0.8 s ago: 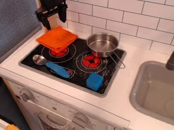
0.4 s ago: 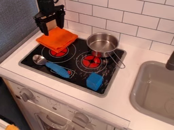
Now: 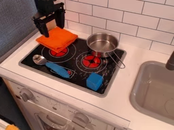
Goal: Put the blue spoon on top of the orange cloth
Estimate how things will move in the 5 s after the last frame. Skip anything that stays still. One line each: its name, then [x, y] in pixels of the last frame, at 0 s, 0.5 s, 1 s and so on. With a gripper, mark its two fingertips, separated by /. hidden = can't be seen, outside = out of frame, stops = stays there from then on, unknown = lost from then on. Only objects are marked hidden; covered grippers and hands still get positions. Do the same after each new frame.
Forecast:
blue-handled spoon: [51, 66] [51, 66] [52, 66] [54, 64] [55, 62] [53, 60] [53, 48] [59, 37] [63, 32] [63, 36] [63, 38]
black robot gripper: [47, 37]/[61, 28] [51, 57]/[65, 45] [53, 69]/[65, 57] [52, 71]/[62, 61] [52, 69]/[60, 62] [51, 66]/[58, 59] [52, 54]/[59, 47] [58, 42]/[64, 36] [61, 37]/[68, 31] [62, 41]/[69, 35] [59, 44]/[69, 36]

